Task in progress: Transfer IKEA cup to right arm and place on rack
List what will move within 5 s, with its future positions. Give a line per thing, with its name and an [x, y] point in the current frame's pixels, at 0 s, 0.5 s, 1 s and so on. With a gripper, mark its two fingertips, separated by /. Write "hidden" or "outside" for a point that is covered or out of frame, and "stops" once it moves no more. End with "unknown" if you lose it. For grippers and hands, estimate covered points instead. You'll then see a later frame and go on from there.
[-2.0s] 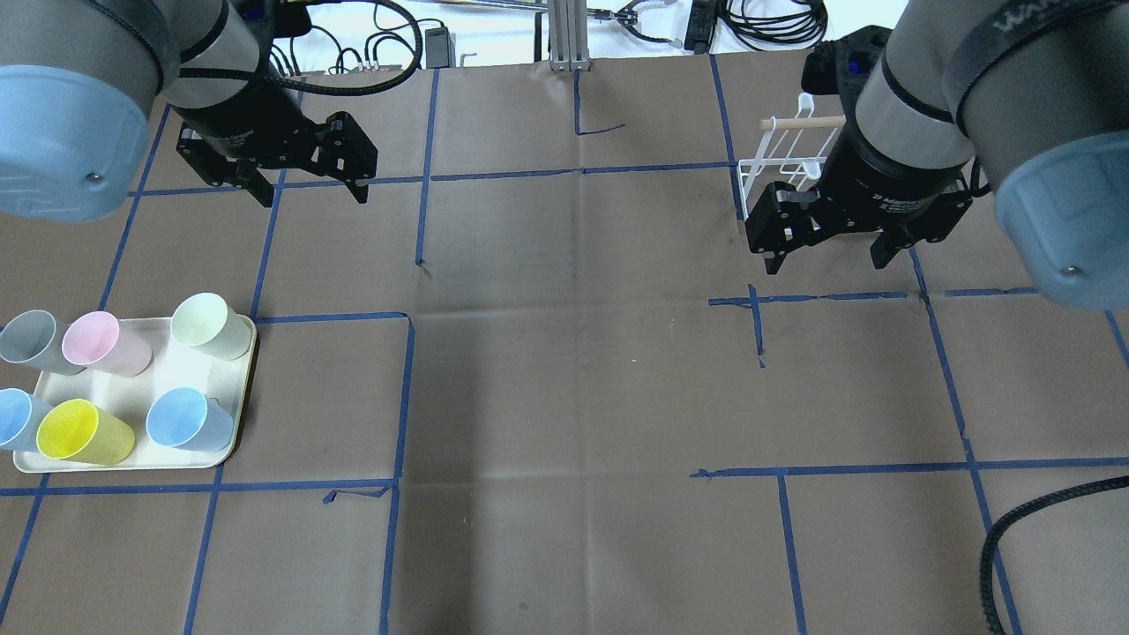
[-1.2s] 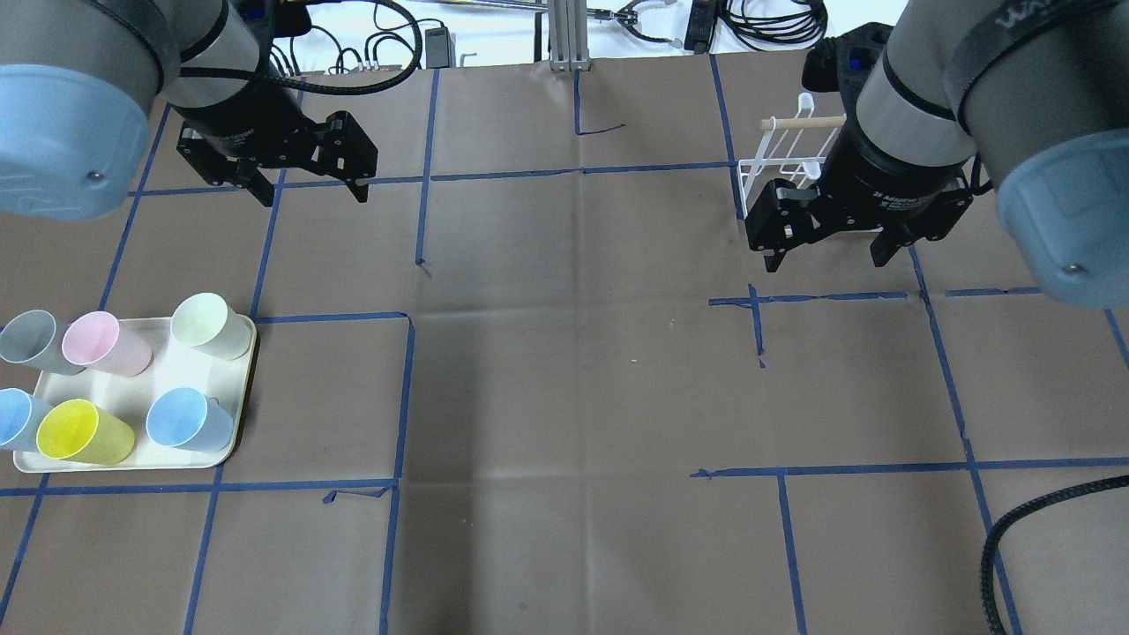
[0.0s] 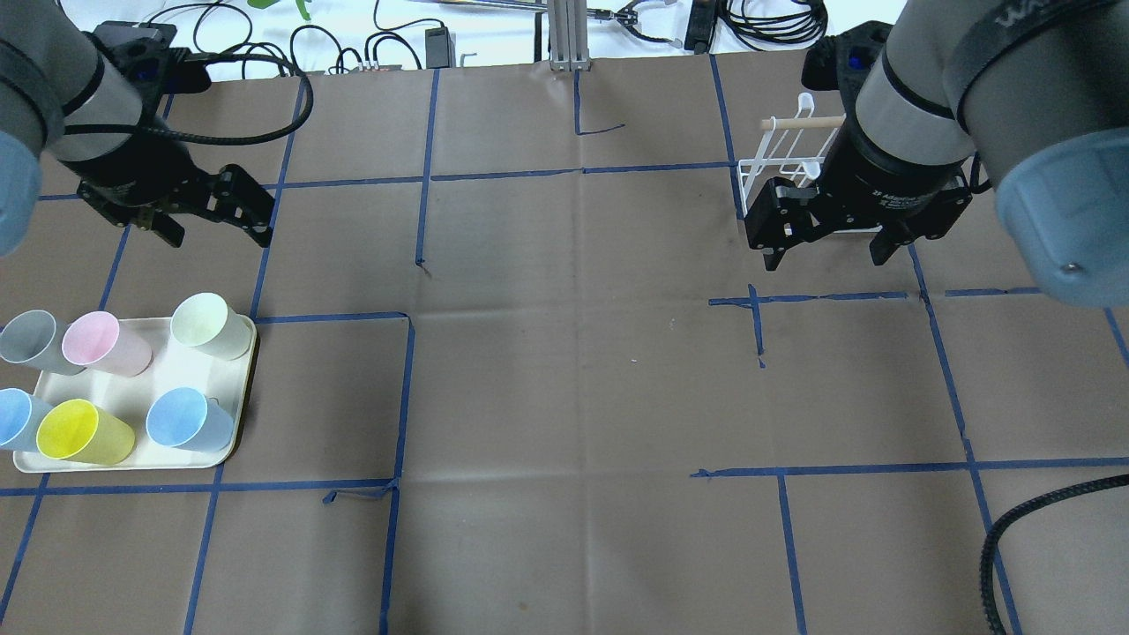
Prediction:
pale whitish-green cup: [212, 326] [212, 326] [212, 326] [212, 326] [212, 326] [212, 326] [211, 326] [204, 327] [181, 321] [134, 279] [147, 210]
robot's left gripper: [183, 240]/[264, 239] [107, 277]/[184, 276] [122, 301]/[196, 300] [152, 317]/[222, 315] [176, 327]/[242, 324] [189, 333]/[252, 330] [191, 330]/[249, 327] [213, 331]/[230, 330] [202, 325]/[204, 325] [152, 269]/[154, 269] [164, 196]/[166, 196]
robot's right gripper: [771, 262]/[868, 258] [770, 262]/[867, 258] [769, 263]/[865, 260] [768, 265]/[865, 261] [768, 263]/[864, 260] [768, 263]/[864, 259] [767, 263]/[864, 260] [767, 264]/[864, 261] [760, 254]/[854, 252] [656, 230]/[732, 238] [582, 178]/[643, 214]

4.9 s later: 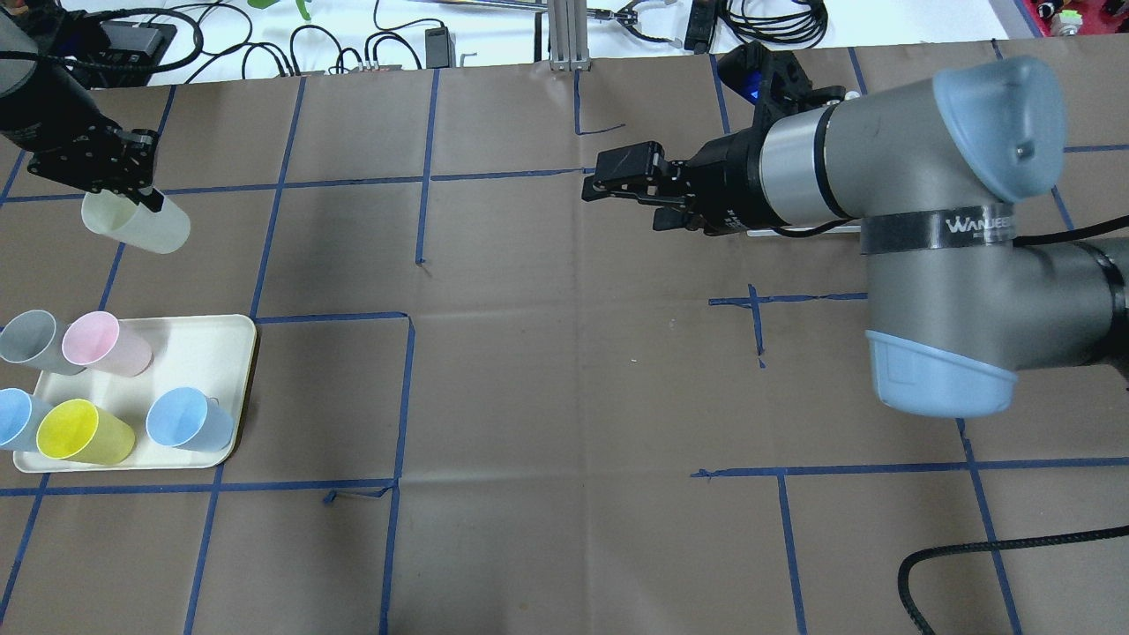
pale whitish-green cup: [136, 219] [204, 168] [305, 102] [394, 89] [463, 100] [518, 114] [547, 130] stops
robot's left gripper: [154, 206]/[156, 206] [215, 155]/[216, 154] [311, 94]/[312, 93] [399, 94]/[400, 94] [462, 121]/[463, 122] [515, 134]/[516, 135] [548, 154]/[549, 155] stops
robot's right gripper: [589, 189]/[653, 219] [583, 121]/[623, 183] [602, 118]/[618, 188] [643, 127]/[653, 198] [648, 146]/[658, 215] [647, 130]/[657, 200] [636, 111]/[645, 183] [605, 105]/[617, 176] [584, 93]/[598, 165] [574, 87]/[588, 158] [562, 86]/[577, 155]

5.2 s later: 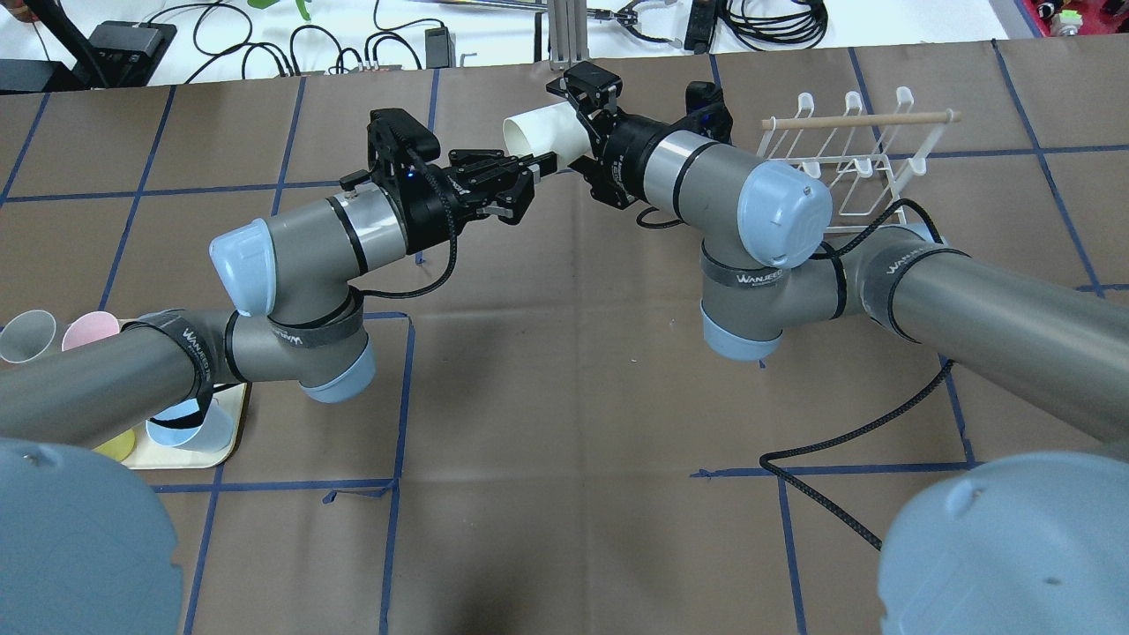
pale whitish-green cup: [550, 136] [549, 136] [547, 136] [546, 136] [546, 137] [558, 130] [590, 109] [625, 88] [696, 68] [765, 50] [797, 46]
robot's left gripper: [551, 158]/[552, 158] [551, 158]/[552, 159] [551, 158]/[552, 159] [550, 156]/[552, 157] [535, 146]/[561, 163] [504, 142]/[547, 167] [411, 146]/[459, 165] [373, 149]/[424, 150] [374, 172]/[434, 160] [336, 186]/[409, 173] [284, 183]/[367, 170]
robot's right gripper: [556, 87]/[571, 156] [552, 90]/[568, 158] [552, 95]/[565, 152] [551, 101]/[562, 149] [550, 100]/[562, 148] [552, 98]/[564, 146] [571, 86]/[581, 135] [630, 45]/[644, 91] [692, 23]/[724, 49] [767, 4]/[810, 13] [788, 6]/[834, 3]

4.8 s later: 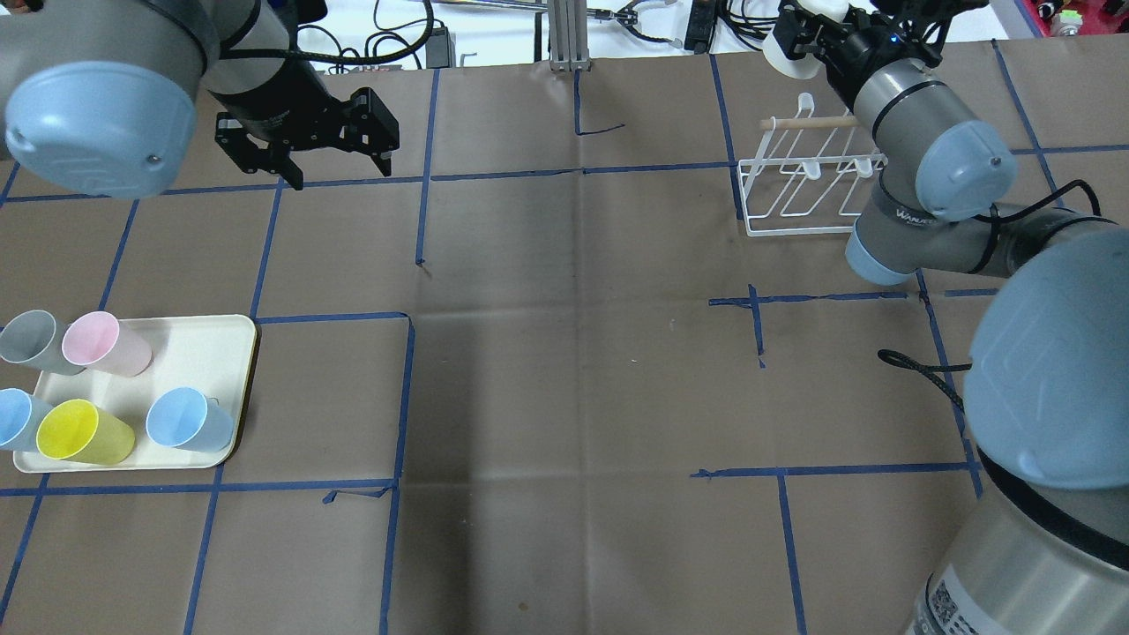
pale whitish-green cup: [794, 42] [801, 50] [808, 57] [814, 66] [805, 93] [796, 120] [797, 124] [797, 123] [797, 123] hidden hidden
robot's left gripper: [303, 183]/[383, 170] [274, 186]/[359, 174] [232, 210]/[318, 202] [151, 293]/[233, 286] [112, 354]/[189, 347] [123, 377]/[198, 371] [155, 398]/[224, 397] [168, 407]/[234, 406] [171, 419]/[236, 419] [180, 422]/[233, 422] [205, 423]/[208, 423]
robot's right gripper: outside/[831, 1] [792, 18]/[839, 11] [794, 36]/[840, 26] [788, 55]/[833, 46] [781, 62]/[829, 53] [775, 61]/[837, 48] [763, 34]/[826, 16] [763, 1]/outside [727, 2]/[788, 2] [663, 5]/[713, 32] [655, 0]/[683, 61]

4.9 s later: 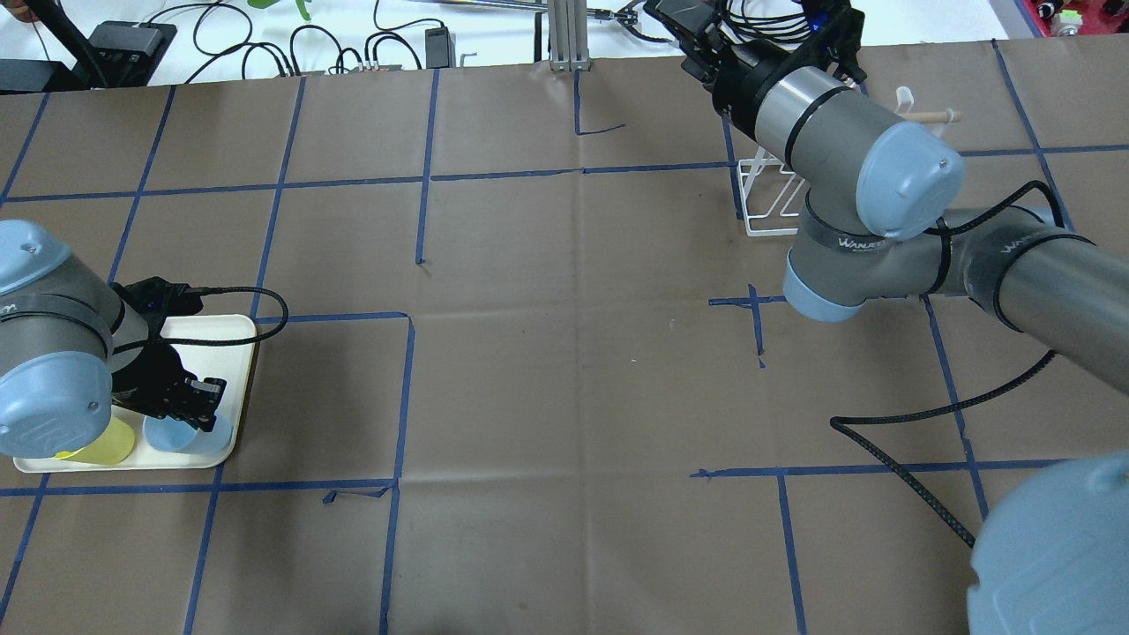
light blue cup: [185, 425] [158, 416] [97, 353] [122, 267] [213, 164] [304, 86] [391, 70] [467, 67] [504, 93] [523, 104] [524, 104]
robot's left gripper: [202, 424]/[213, 424] [181, 414]/[183, 414] [118, 355]/[119, 355] [110, 260]/[112, 260] [222, 158]/[224, 158] [303, 88]/[304, 89] [392, 89]/[393, 89] [466, 91]/[467, 91] [515, 125]/[516, 126] [524, 130]/[525, 131] [525, 131]/[526, 131]
robot's right gripper: [653, 2]/[686, 57] [646, 7]/[653, 83] [633, 26]/[637, 102] [629, 22]/[633, 99] [626, 45]/[633, 121] [624, 59]/[631, 134] [626, 51]/[633, 127] [628, 39]/[634, 116] [612, 45]/[620, 121] [579, 65]/[591, 138] [552, 56]/[567, 129]

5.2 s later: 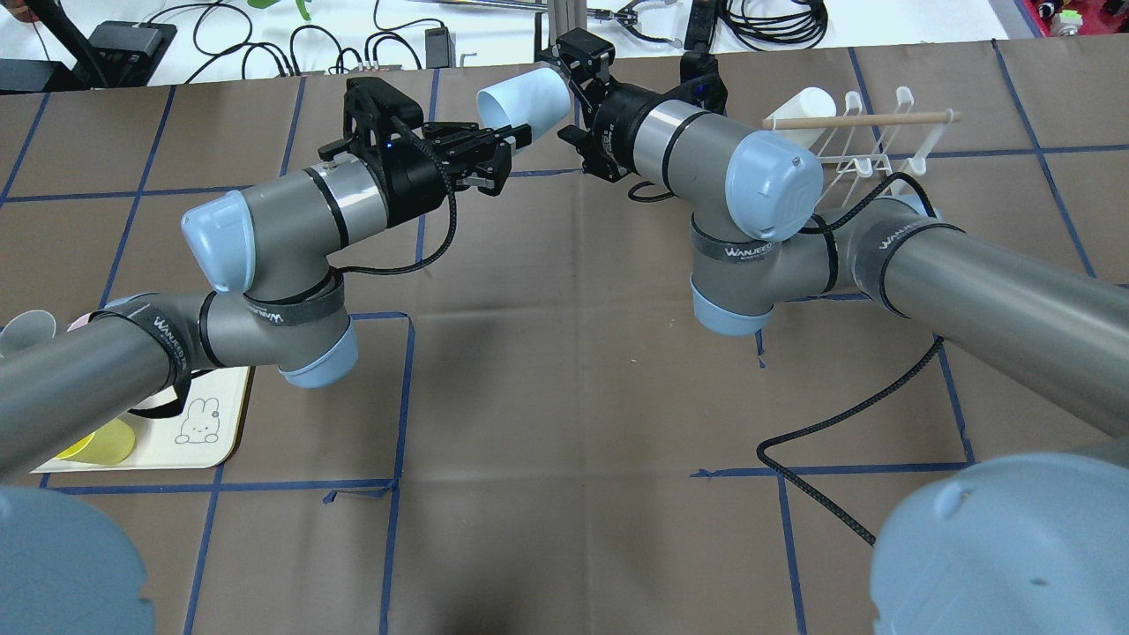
light blue cup: [524, 104] [524, 104] [524, 106] [524, 106] [522, 104] [522, 104] [522, 104] [525, 101] [575, 59] [661, 34] [777, 24]
robot's left gripper: [525, 131]/[526, 131] [525, 131]/[526, 132] [525, 131]/[526, 131] [525, 129]/[526, 130] [524, 127]/[526, 128] [519, 122]/[529, 127] [488, 108]/[531, 128] [409, 91]/[460, 109] [339, 88]/[394, 90] [323, 92]/[389, 83] [302, 145]/[378, 131]
robot's right gripper: [548, 55]/[563, 128] [533, 59]/[549, 130] [527, 63]/[544, 132] [528, 63]/[543, 126] [528, 67]/[540, 116] [528, 66]/[540, 115] [527, 66]/[539, 115] [530, 62]/[542, 112] [581, 13]/[592, 64] outside/[686, 19] outside

